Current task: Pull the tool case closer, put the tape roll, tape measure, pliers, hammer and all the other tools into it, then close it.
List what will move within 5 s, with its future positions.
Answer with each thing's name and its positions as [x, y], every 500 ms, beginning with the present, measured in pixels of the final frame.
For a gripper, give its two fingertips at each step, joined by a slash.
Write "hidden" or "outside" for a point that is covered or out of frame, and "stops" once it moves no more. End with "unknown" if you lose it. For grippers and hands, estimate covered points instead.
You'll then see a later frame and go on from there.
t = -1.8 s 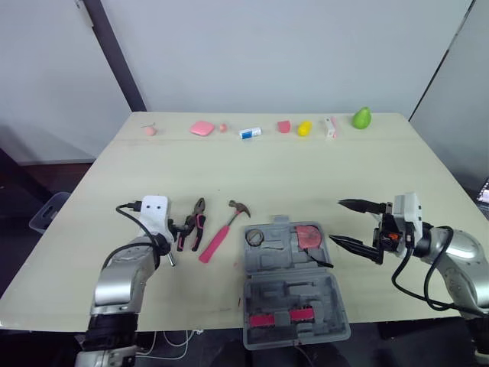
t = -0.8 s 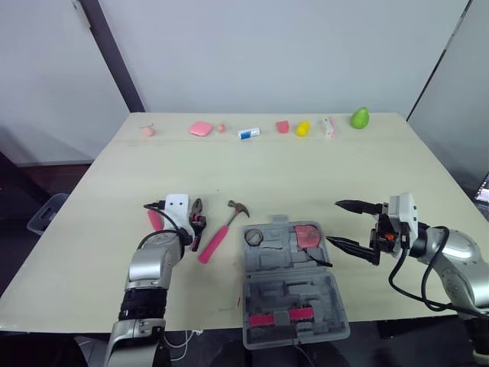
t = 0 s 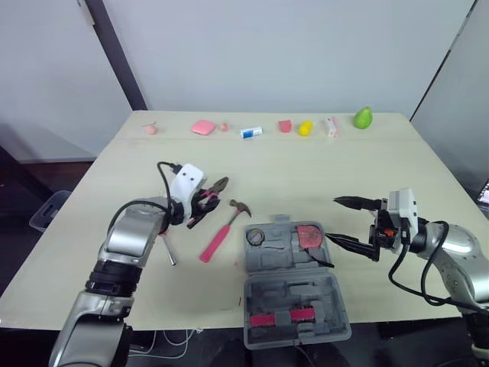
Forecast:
pink and black pliers: [205, 199] [277, 217] [288, 224] [288, 225] [288, 228] [289, 231] [291, 231] [283, 249] [275, 255] stops
left gripper: [204, 192]/[219, 201] [273, 206]/[278, 227] [288, 212]/[290, 233] [288, 215]/[290, 236] [289, 217]/[291, 239] [290, 219]/[290, 242] [259, 214]/[258, 248] [217, 225]/[215, 262] [213, 223]/[210, 261] [215, 220]/[212, 258] [219, 222]/[215, 260]
right gripper: [333, 200]/[325, 234] [314, 198]/[307, 233] [304, 208]/[299, 242] [298, 213]/[294, 242] [296, 218]/[294, 239] [295, 226]/[294, 238] [307, 226]/[306, 236] [299, 245]/[298, 253] [291, 252]/[290, 259] [288, 248]/[287, 256] [280, 244]/[279, 248]

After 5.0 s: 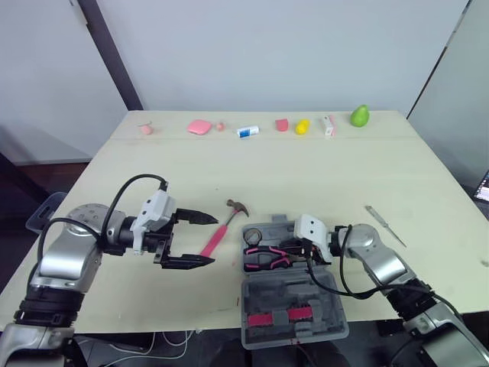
left gripper: [219, 222]/[215, 260] [218, 222]/[215, 260] [210, 218]/[215, 250] [158, 239]/[177, 260] [114, 266]/[140, 279] [147, 264]/[168, 285] [204, 263]/[212, 283] [228, 280]/[228, 283] [235, 280]/[236, 283] [243, 275]/[244, 278] [249, 270]/[249, 273]
right gripper: [280, 244]/[279, 248] [277, 245]/[277, 248] [279, 241]/[279, 245] [370, 243]/[357, 251] [447, 280]/[419, 286] [428, 273]/[403, 285] [371, 258]/[361, 271] [334, 268]/[334, 271] [323, 268]/[323, 271] stops

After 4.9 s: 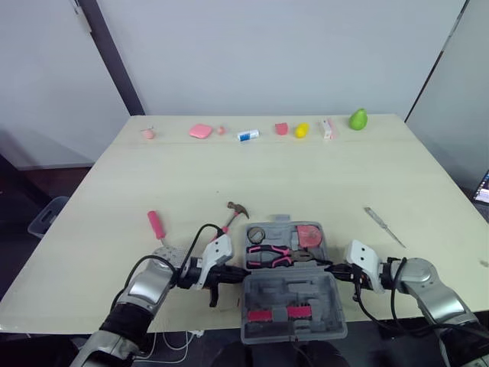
pink and black pliers: [278, 256] [276, 251] [273, 245] [274, 239] [275, 237] stops
grey tool case: [290, 282] [287, 275] [283, 268] [283, 261] stops
left gripper: [250, 271]/[250, 274] [247, 265]/[247, 268] [245, 258]/[245, 261] [247, 252]/[247, 255] [248, 248]/[248, 251] [245, 248]/[245, 251] [245, 248]/[245, 251] [225, 250]/[230, 254] [174, 253]/[191, 264] [144, 252]/[168, 268] [156, 243]/[177, 264]
right gripper: [325, 268]/[325, 271] [321, 262]/[321, 265] [316, 257]/[316, 259] [317, 251]/[317, 253] [317, 250]/[317, 252] [315, 247]/[315, 249] [314, 245]/[314, 248] [338, 246]/[333, 251] [396, 249]/[378, 261] [433, 251]/[406, 265] [435, 247]/[406, 257]

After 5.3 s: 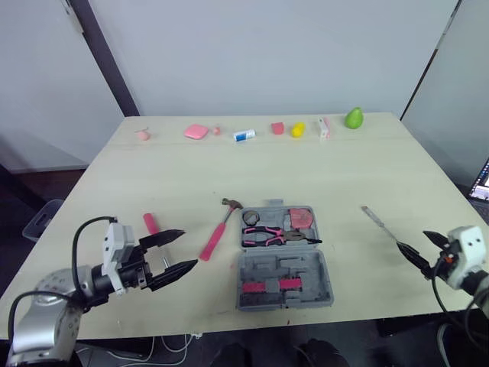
clear tester screwdriver: [381, 226] [378, 222] [378, 222] [378, 222] [371, 222] [358, 221] [320, 236] [289, 251] [276, 257] [270, 260] [269, 260]
left gripper: [185, 232]/[198, 260] [210, 224]/[215, 264] [213, 222]/[219, 262] [215, 222]/[221, 262] [214, 222]/[219, 262] [211, 222]/[216, 263] [204, 227]/[208, 267] [198, 233]/[200, 272] [194, 235]/[196, 273] [194, 233]/[196, 270] [194, 232]/[196, 269]
right gripper: [423, 231]/[396, 242] [389, 218]/[368, 228] [381, 216]/[365, 223] [373, 217]/[369, 220] [366, 218]/[363, 221] [352, 220]/[350, 223] [315, 235]/[313, 239] [285, 250]/[283, 254] [272, 256]/[272, 260] [265, 257]/[265, 262] [262, 252]/[262, 258]

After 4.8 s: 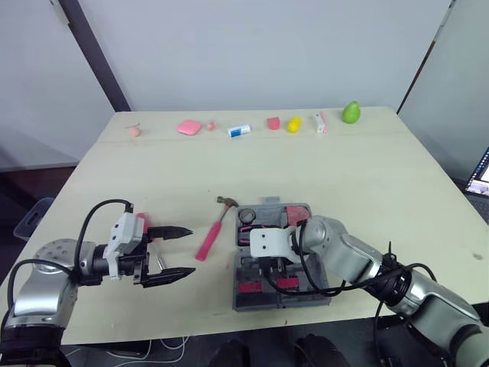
left gripper: [193, 232]/[196, 269] [195, 231]/[198, 268] [196, 231]/[198, 267] [197, 232]/[199, 268] [189, 232]/[198, 262] [164, 242]/[181, 265] [131, 266]/[155, 282] [126, 269]/[153, 284] [158, 241]/[185, 253] [200, 210]/[227, 219] [216, 204]/[236, 211]
right gripper: [263, 256]/[263, 263] [262, 246]/[262, 251] [264, 248]/[264, 252] [267, 253]/[267, 257] [299, 239]/[298, 242] [367, 238]/[355, 244] [432, 263]/[403, 273] [436, 264]/[408, 277] [380, 237]/[360, 261] [358, 219]/[341, 248] [351, 214]/[334, 244]

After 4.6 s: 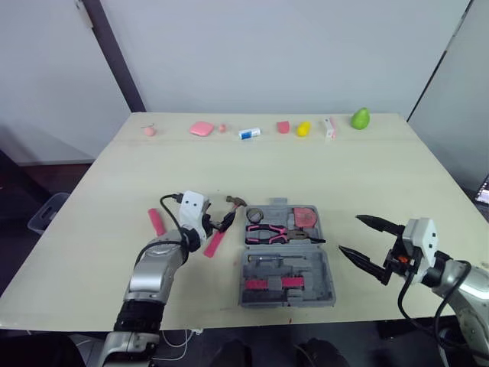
pink-handled hammer: [225, 226] [225, 224] [225, 223] [221, 224] [203, 231] [186, 238] [242, 235] [277, 248] [281, 261] [284, 265] [286, 269]
left gripper: [209, 203]/[235, 212] [218, 204]/[236, 210] [226, 205]/[236, 209] [230, 207]/[235, 209] [219, 212]/[223, 214] [208, 216]/[211, 219] [269, 224]/[270, 229] [305, 245]/[305, 250] [308, 260]/[309, 265] [308, 263]/[309, 269] [307, 266]/[308, 272]
right gripper: [355, 216]/[338, 245] [350, 214]/[333, 243] [344, 211]/[328, 241] [339, 209]/[323, 240] [336, 212]/[322, 246] [332, 216]/[320, 251] [344, 222]/[333, 256] [352, 227]/[342, 261] [357, 232]/[347, 267] [360, 235]/[349, 269] [363, 237]/[352, 270]

